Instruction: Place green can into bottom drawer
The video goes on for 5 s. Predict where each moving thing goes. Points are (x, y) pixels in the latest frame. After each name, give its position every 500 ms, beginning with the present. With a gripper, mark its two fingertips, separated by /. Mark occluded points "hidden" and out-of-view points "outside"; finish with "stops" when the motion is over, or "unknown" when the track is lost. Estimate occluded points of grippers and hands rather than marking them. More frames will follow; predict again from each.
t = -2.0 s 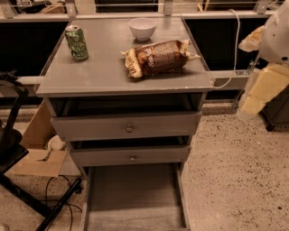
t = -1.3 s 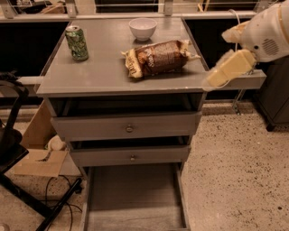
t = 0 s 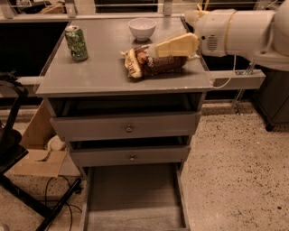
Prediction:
green soda can: (77, 43) (77, 43) (77, 43) (77, 43) (77, 43) (77, 43) (77, 43) (77, 43) (76, 43) (78, 38) (87, 21)
robot gripper: (149, 51)/(182, 16) (121, 46)/(153, 19) (93, 41)/(124, 23) (69, 40)/(97, 22) (55, 38)/(80, 22) (55, 39)/(77, 23) (59, 44)/(78, 28) (64, 46)/(76, 35) (67, 44)/(73, 39) (69, 39)/(75, 33) (77, 23)/(84, 16)

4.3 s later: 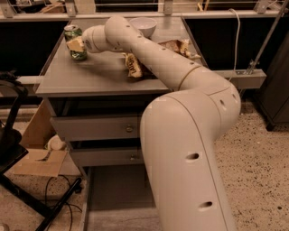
green soda can: (75, 43) (84, 27) (94, 10) (89, 32) (95, 88) (131, 133) (145, 143) (143, 152) (144, 156) (143, 164) (141, 170)
robot gripper: (66, 44)/(72, 39) (74, 29)/(81, 22) (83, 10)/(91, 4) (76, 36)/(87, 23) (83, 94)/(93, 78) (120, 139)/(131, 124) (136, 148)/(145, 137) (135, 156)/(145, 145) (136, 160)/(145, 149) (136, 169)/(143, 157) (135, 175)/(140, 163)

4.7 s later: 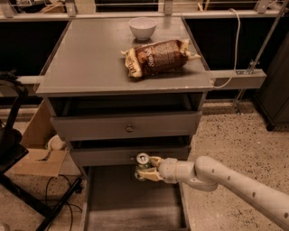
green soda can: (142, 167) (140, 172) (137, 177) (134, 184) (129, 196) (126, 205) (126, 205) (128, 208) stops
robot gripper: (136, 172)/(142, 159) (135, 177)/(140, 164) (133, 182)/(137, 169) (130, 190)/(134, 177) (127, 202)/(130, 188) (124, 211)/(127, 196) (124, 212)/(127, 196) (126, 219)/(128, 192) (131, 222)/(132, 184) (136, 218)/(134, 179) (141, 214)/(136, 173)

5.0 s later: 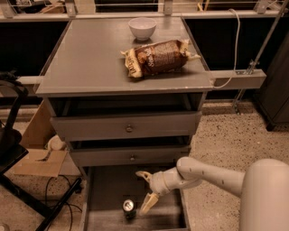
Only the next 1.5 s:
robot gripper: (141, 214)/(136, 173) (153, 217)/(145, 173) (165, 221)/(154, 174) (173, 223)/(159, 174)

